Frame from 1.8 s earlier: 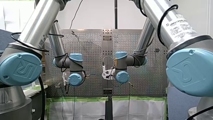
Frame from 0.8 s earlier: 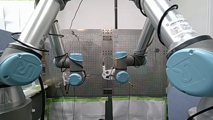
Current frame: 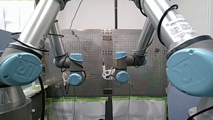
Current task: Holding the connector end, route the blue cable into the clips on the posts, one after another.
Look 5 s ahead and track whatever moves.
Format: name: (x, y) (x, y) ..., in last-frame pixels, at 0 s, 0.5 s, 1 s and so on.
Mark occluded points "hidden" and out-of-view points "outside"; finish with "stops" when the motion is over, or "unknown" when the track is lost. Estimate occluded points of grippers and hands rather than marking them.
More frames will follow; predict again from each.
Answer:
blue cable: (74, 93) (74, 93) (74, 93) (74, 93) (74, 93) (74, 95) (74, 96) (74, 95) (73, 92) (73, 87) (73, 80)
robot's left gripper: (84, 73) (84, 73) (84, 73) (84, 73) (84, 76) (84, 78) (84, 78) (84, 78) (84, 73) (81, 65) (82, 52)
robot's right gripper: (113, 71) (113, 71) (113, 71) (113, 71) (113, 71) (113, 71) (113, 78) (114, 84) (111, 75) (108, 59) (109, 49)

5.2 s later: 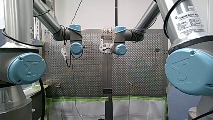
blue cable: (73, 77) (71, 70) (68, 68) (65, 65) (63, 65) (62, 65) stops
robot's left gripper: (80, 49) (78, 39) (75, 35) (72, 30) (68, 30) stops
robot's right gripper: (108, 48) (104, 43) (100, 37) (96, 32) (94, 32) (94, 30) (94, 31) (93, 32) stops

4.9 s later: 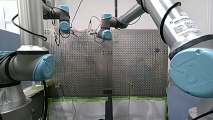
blue cable: (62, 66) (61, 66) (60, 67) (60, 67) (59, 67) (59, 67) (60, 68) (63, 67) (65, 67) (67, 66) (68, 65)
robot's left gripper: (68, 30) (68, 33) (67, 33) (67, 34) (67, 36) (67, 35) (67, 37) (68, 40) (67, 39) (68, 33) (70, 30)
robot's right gripper: (94, 33) (94, 33) (95, 32) (95, 34) (97, 34) (99, 35) stops

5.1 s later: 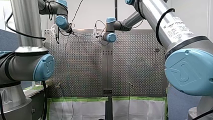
robot's left gripper: (71, 29) (71, 30) (72, 31) (76, 32) (79, 31) (82, 33) (82, 33) (82, 35) (82, 34) (82, 34) (84, 38)

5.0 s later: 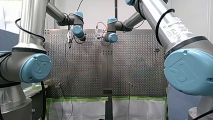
blue cable: (67, 65) (64, 63) (64, 60) (66, 58) (67, 56) (70, 55) (73, 56) (76, 57) (79, 59) (80, 60) (82, 60)
robot's left gripper: (84, 38) (87, 43) (90, 50) (94, 55) (98, 65) (101, 75) (103, 81) (108, 85) (112, 85) (113, 87) (120, 86)
robot's right gripper: (100, 37) (103, 44) (105, 56) (109, 64) (112, 69) (114, 77) (118, 81) (122, 88) (126, 89) (129, 89) (133, 87)

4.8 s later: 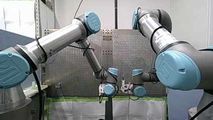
blue cable: (82, 60) (84, 60) (85, 63) (86, 65) (88, 66) (89, 66) (90, 66) (91, 66) stops
robot's left gripper: (117, 89) (121, 83) (122, 86) (124, 87) (125, 87) (127, 89) (128, 87) stops
robot's right gripper: (131, 87) (137, 87) (140, 86) (141, 89) (142, 91) (143, 90) (143, 90) (144, 87) (144, 86) (145, 87) (146, 87)

